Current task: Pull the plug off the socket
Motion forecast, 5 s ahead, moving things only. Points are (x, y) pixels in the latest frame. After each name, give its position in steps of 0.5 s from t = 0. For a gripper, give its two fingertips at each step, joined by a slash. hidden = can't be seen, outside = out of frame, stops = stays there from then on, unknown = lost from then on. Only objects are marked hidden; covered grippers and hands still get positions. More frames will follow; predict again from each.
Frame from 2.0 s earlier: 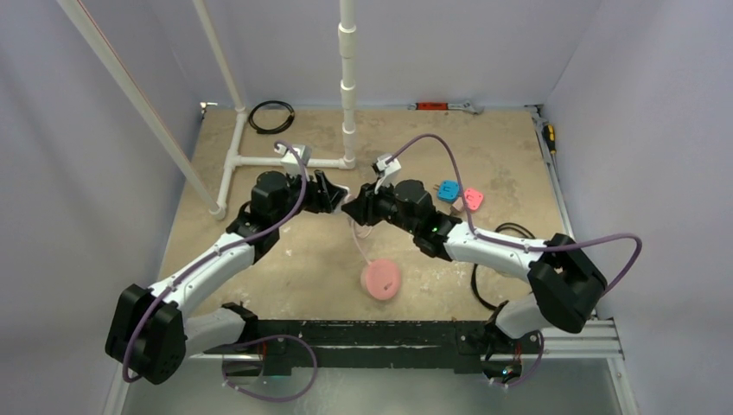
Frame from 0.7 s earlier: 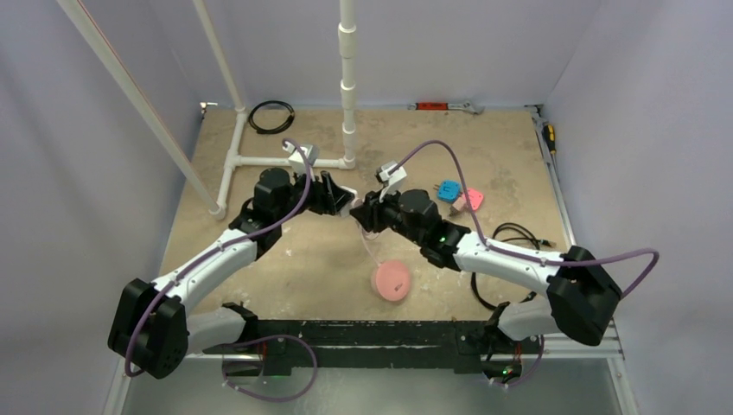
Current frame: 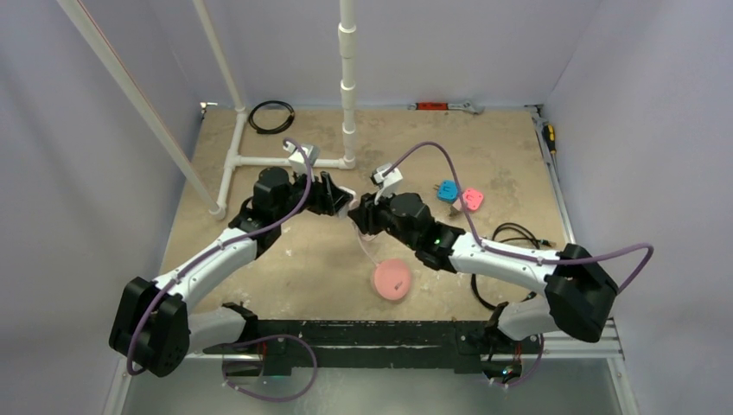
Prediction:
robot's right gripper: (350, 212)/(359, 207) (348, 213)/(355, 209) (354, 200)/(374, 191) (351, 216)/(370, 205) (350, 213)/(362, 205) (349, 210)/(360, 205) (347, 214)/(358, 208) (352, 215)/(361, 208) (345, 216)/(357, 211) (351, 219)/(363, 213) (360, 218)/(371, 212)

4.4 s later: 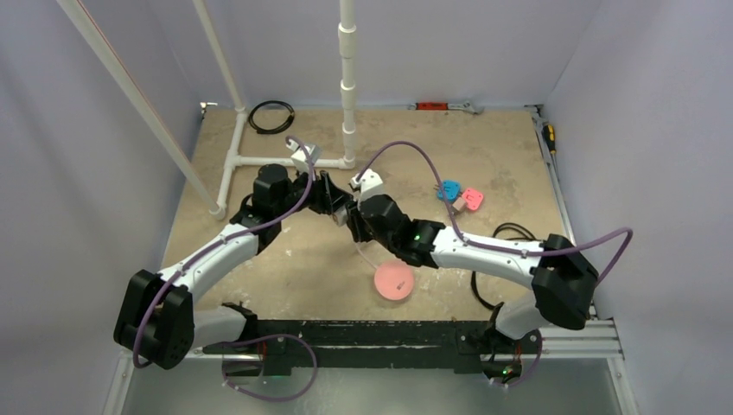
round pink power strip: (394, 281) (396, 281) (398, 282) (400, 282) (402, 282) (403, 283) (405, 283) (407, 283) stops
robot's left gripper: (343, 192)/(353, 196) (344, 189)/(361, 198) (336, 179)/(356, 198) (348, 202)/(365, 223) (354, 210)/(370, 227) stops
robot's right gripper: (349, 220)/(361, 215) (359, 217)/(370, 211) (369, 224)/(380, 218) stops

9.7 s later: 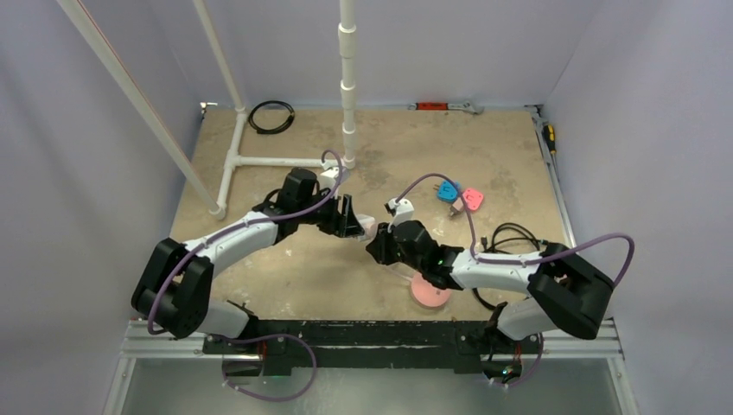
robot's right gripper: (368, 246)/(373, 245) (368, 247)/(373, 246) (381, 243)/(385, 242) (376, 246)/(381, 245) (369, 249)/(374, 248) (369, 249)/(392, 243) (373, 239)/(389, 232) (366, 231)/(383, 226) (364, 231)/(377, 227) stops

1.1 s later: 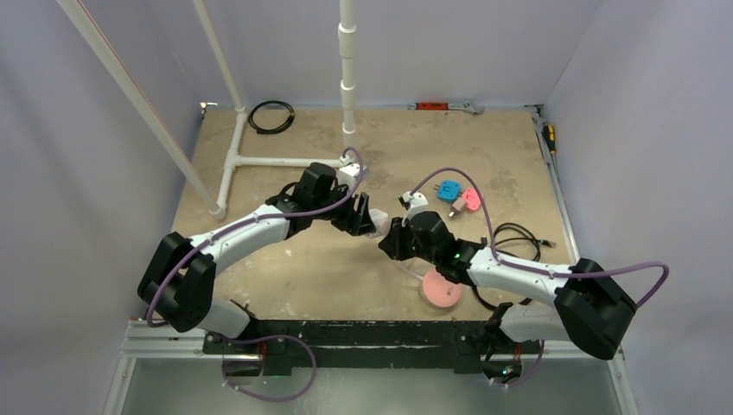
white cube socket: (374, 222) (368, 228) (362, 232) (357, 229) (356, 228) (357, 228) (357, 227) (357, 226) (357, 227) (357, 229) (363, 233)
pink plug: (385, 227) (379, 231) (373, 235) (367, 230) (367, 229) (368, 228) (367, 227) (367, 227) (368, 228) hidden hidden
round pink power strip: (441, 288) (437, 288) (432, 287) (428, 284) (427, 284) (426, 285) (425, 284) (424, 284) (424, 284) (425, 286) (431, 289)
robot's left gripper: (360, 219)/(372, 228) (354, 226)/(366, 232) (349, 229)/(361, 234) (341, 226)/(354, 231) (347, 225)/(359, 231) stops
robot's right gripper: (381, 243)/(386, 241) (374, 248)/(379, 247) (370, 250)/(374, 248) (371, 248)/(393, 241) (371, 236)/(387, 230) (366, 230)/(381, 225) (363, 230)/(375, 227) (361, 229)/(372, 227) (363, 229)/(373, 227) (360, 234)/(371, 232) (368, 238)/(380, 235)

